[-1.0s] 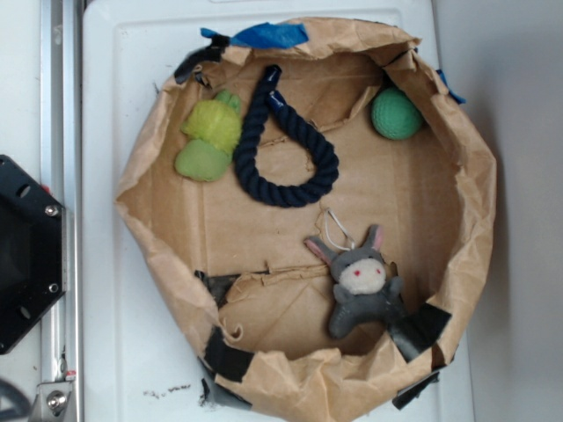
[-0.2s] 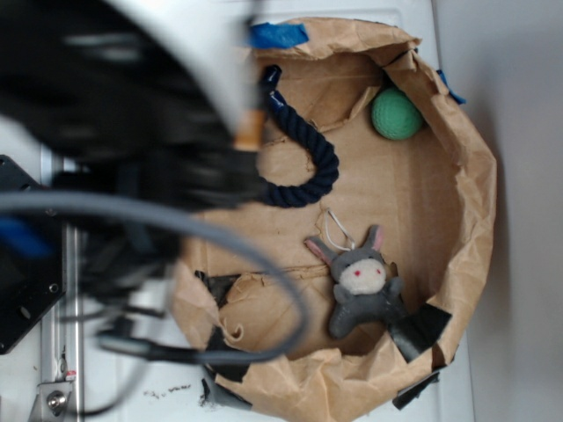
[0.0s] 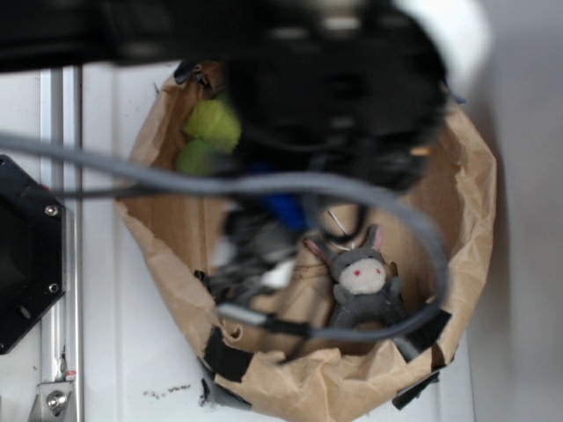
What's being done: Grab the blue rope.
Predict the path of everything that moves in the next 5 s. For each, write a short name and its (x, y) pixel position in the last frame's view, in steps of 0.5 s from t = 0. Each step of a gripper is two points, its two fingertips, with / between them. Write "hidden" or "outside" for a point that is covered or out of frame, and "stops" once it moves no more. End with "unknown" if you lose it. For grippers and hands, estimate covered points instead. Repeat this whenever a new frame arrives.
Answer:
dark blue rope: hidden (284, 148) hidden hidden (284, 148) (284, 148) (284, 148) (284, 147) (285, 145) (291, 120) (287, 123)
robot's right gripper: (303, 136)/(266, 246) (337, 151)/(300, 234) (303, 151)/(273, 226) (287, 160)/(263, 230) (295, 170)/(274, 237) (294, 170)/(274, 237) (297, 173)/(283, 231) (298, 189)/(291, 216) (295, 188)/(291, 211) (320, 155)/(323, 184) (320, 172)/(326, 208)

